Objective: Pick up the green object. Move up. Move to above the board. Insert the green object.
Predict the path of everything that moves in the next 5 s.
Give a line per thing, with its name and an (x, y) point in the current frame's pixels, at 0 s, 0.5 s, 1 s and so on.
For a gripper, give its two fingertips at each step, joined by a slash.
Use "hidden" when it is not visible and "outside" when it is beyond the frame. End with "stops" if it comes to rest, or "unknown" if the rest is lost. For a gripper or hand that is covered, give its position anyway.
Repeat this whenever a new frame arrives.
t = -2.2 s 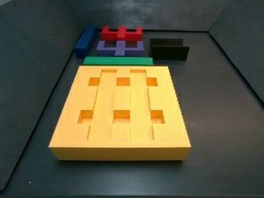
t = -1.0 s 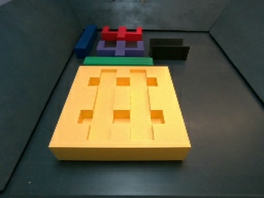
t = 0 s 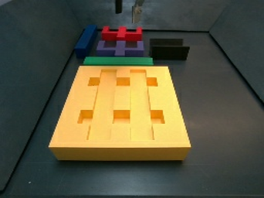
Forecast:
green rectangular bar: (118, 65) (118, 65) (118, 65) (118, 65) (118, 65) (118, 65) (118, 65) (118, 64) (120, 63) (121, 59) (119, 34)
white robot gripper: (136, 23)/(119, 13) (130, 29)/(121, 17) (123, 38)/(124, 26) (111, 58)/(113, 43) (106, 66)/(109, 50) (104, 70)/(106, 54) (103, 70)/(105, 58) (104, 69)/(105, 61) (106, 68)/(107, 61) (106, 63)/(107, 55) (103, 37)/(104, 30)

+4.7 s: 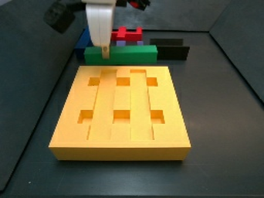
green rectangular bar: (121, 55) (118, 19) hidden hidden hidden hidden hidden hidden (132, 10) (148, 47) (153, 76)
white robot gripper: (106, 59)/(107, 51) (101, 22)/(103, 16) outside outside outside outside outside outside outside (171, 71)/(140, 71) (168, 84)/(140, 84)

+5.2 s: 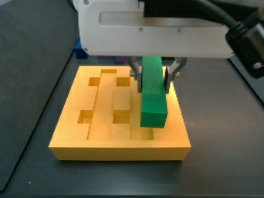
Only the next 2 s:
green rectangular bar: (153, 85) (144, 95) (143, 98) (142, 100) (141, 103)
white robot gripper: (167, 93)/(140, 93) (157, 103)/(131, 102) (156, 105)/(130, 105) (154, 108)/(130, 107) (153, 110)/(129, 110)

